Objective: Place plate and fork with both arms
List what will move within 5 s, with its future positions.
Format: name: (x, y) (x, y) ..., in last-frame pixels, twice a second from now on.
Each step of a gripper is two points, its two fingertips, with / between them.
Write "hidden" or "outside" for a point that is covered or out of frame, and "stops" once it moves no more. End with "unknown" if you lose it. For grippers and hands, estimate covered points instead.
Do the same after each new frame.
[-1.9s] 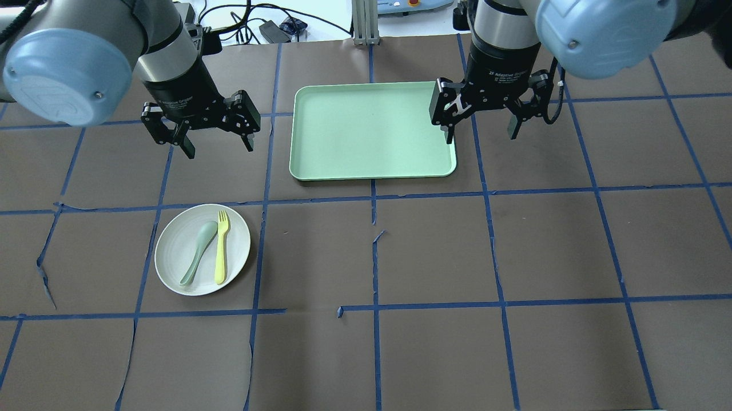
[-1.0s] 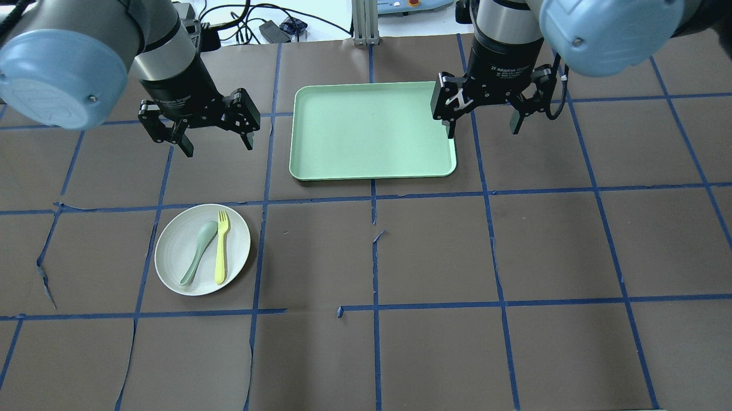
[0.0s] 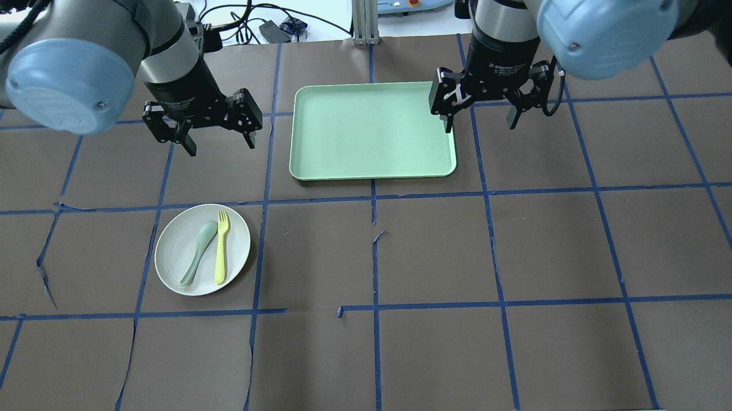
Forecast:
robot's left gripper: (198, 153)/(251, 145) (197, 152)/(251, 144) (195, 151)/(250, 143) (200, 154)/(254, 147) (192, 153)/(245, 147) (144, 163)/(195, 156) (115, 199)/(160, 194) (138, 227)/(166, 226) (149, 238)/(174, 239) (156, 243)/(176, 243) (168, 248)/(172, 248)

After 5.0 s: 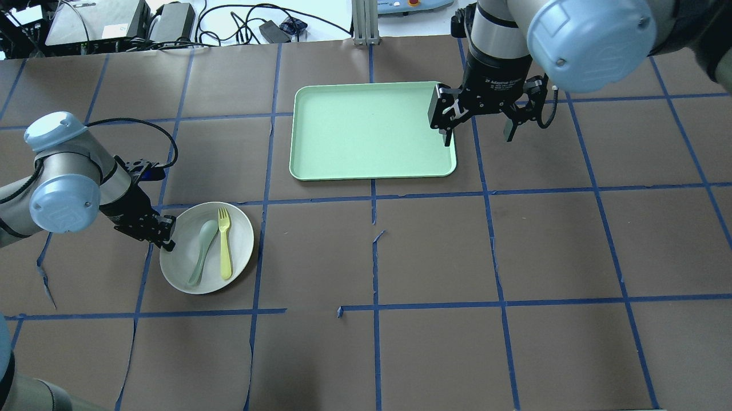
white round plate: (207, 248) (200, 241) (189, 220) (227, 168) (295, 129) (341, 112) (364, 120) (368, 124) stops
yellow plastic fork: (225, 243) (219, 237) (208, 216) (243, 164) (309, 126) (354, 110) (376, 118) (380, 122) stops
pale green spoon: (204, 250) (197, 243) (185, 224) (222, 176) (290, 137) (336, 119) (358, 126) (363, 129) stops
robot's left gripper: (168, 248)/(172, 248) (157, 240)/(160, 240) (145, 225)/(146, 225) (182, 180)/(184, 180) (255, 137)/(257, 136) (302, 122)/(304, 121) (326, 128)/(327, 128) (329, 130)/(331, 129) (327, 130)/(333, 128) (313, 114)/(333, 108) (249, 119)/(290, 114)
robot's right gripper: (449, 141)/(505, 137) (450, 141)/(505, 137) (450, 141)/(505, 137) (450, 141)/(506, 137) (450, 141)/(506, 138) (450, 145)/(505, 141) (450, 147)/(505, 144) (450, 147)/(505, 144) (450, 147)/(505, 144) (448, 143)/(503, 140) (442, 127)/(494, 125)

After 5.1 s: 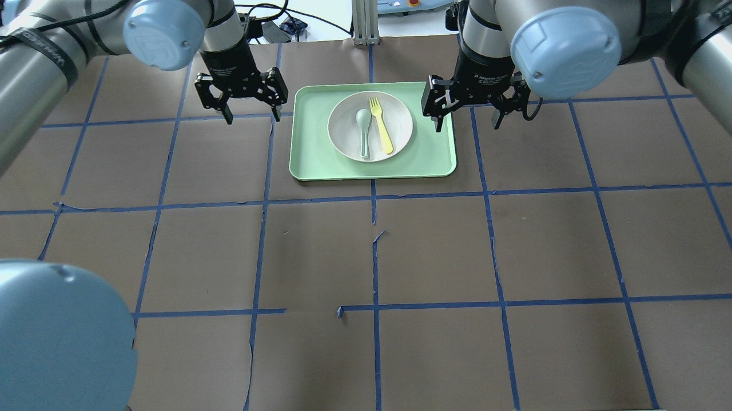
robot's left gripper: (233, 122)/(277, 119) (184, 130)/(238, 128) (199, 153)/(252, 147) (205, 158)/(258, 152) (209, 159)/(261, 152) stops
robot's right gripper: (440, 126)/(492, 124) (428, 108)/(477, 106) (420, 112)/(465, 106) (410, 115)/(441, 109) (393, 109)/(418, 106) (379, 111)/(400, 109) (378, 122)/(398, 120) (376, 129)/(395, 126) (373, 132)/(392, 130) (376, 132)/(395, 129) (384, 132)/(391, 131)

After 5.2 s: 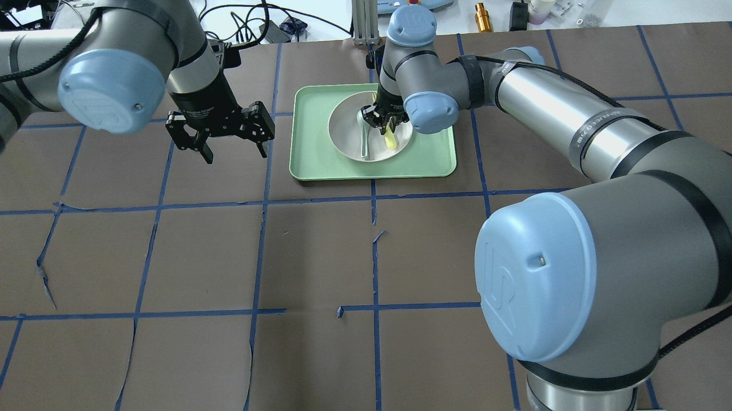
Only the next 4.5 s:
yellow plastic fork: (385, 123) (395, 106) (427, 100) (430, 112) (426, 120) stops
robot's left gripper: (214, 161)/(264, 155) (213, 160)/(263, 154) (217, 160)/(266, 154) (222, 167)/(270, 161) (226, 168)/(273, 161) (228, 163)/(276, 158) (216, 159)/(268, 153) (210, 155)/(263, 150) (208, 136)/(261, 131) (207, 136)/(261, 132)
robot's right gripper: (385, 129)/(392, 128) (389, 109)/(397, 108) (424, 106)/(432, 106) (427, 119)/(435, 119) (424, 124)/(434, 124) (426, 116)/(465, 114) (449, 107)/(500, 102) (476, 120)/(536, 111) (468, 125)/(527, 118) (461, 117)/(519, 110)

